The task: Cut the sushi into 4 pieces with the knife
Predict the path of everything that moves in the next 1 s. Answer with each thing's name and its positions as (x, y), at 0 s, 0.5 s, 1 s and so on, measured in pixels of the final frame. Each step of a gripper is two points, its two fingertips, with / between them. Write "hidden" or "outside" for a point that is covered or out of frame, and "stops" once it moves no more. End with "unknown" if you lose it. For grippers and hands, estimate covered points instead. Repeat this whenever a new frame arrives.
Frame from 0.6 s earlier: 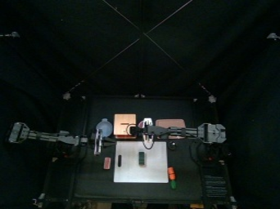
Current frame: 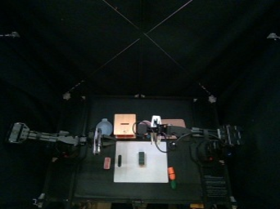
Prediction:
red knife: (143, 136) (138, 142) (137, 143)
left gripper: (117, 142)/(117, 140) (120, 146)/(120, 138) (124, 148)/(124, 138)
right gripper: (147, 134)/(147, 137) (144, 141)/(144, 143) (143, 142)/(143, 144)

